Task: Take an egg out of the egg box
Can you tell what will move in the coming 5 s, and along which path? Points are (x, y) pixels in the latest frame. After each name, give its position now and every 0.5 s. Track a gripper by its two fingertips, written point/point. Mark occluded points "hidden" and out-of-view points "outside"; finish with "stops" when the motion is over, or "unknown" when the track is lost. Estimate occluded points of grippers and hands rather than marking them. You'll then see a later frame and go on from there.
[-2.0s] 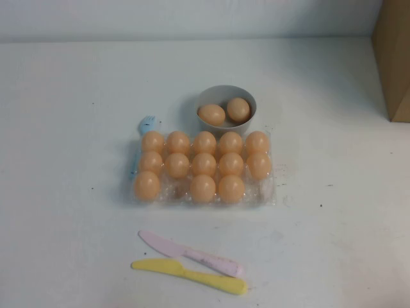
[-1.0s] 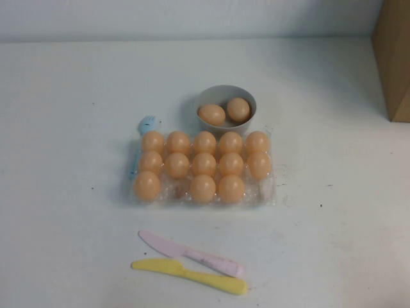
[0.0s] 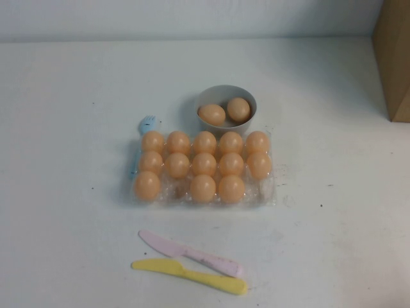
brown egg: (147, 186) (147, 186) (147, 186) (147, 186) (147, 186) (147, 186) (147, 186) (147, 186) (147, 186) (153, 166) (165, 133)
robot's left gripper: outside (2, 248)/(2, 248) (56, 167)/(56, 167) (85, 173)/(85, 173) (114, 177)/(114, 177) (135, 167)/(153, 185) (135, 171)/(162, 187) (135, 175)/(163, 188) (139, 178)/(160, 187) (140, 178)/(157, 186) (136, 163)/(153, 172)

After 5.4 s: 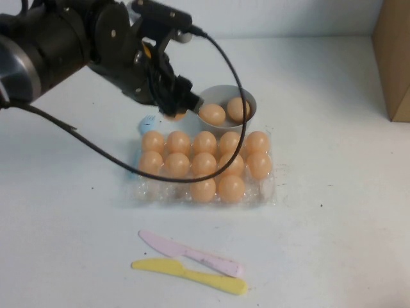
brown egg: (174, 107) (213, 105) (224, 124) stops
robot's left gripper: (163, 98)/(181, 106) (203, 91)/(220, 98) (211, 94)/(236, 104) (227, 66)/(232, 69) (192, 78)/(192, 79) (118, 146)/(118, 146) (60, 183)/(60, 184) (50, 223)/(50, 223) outside outside outside

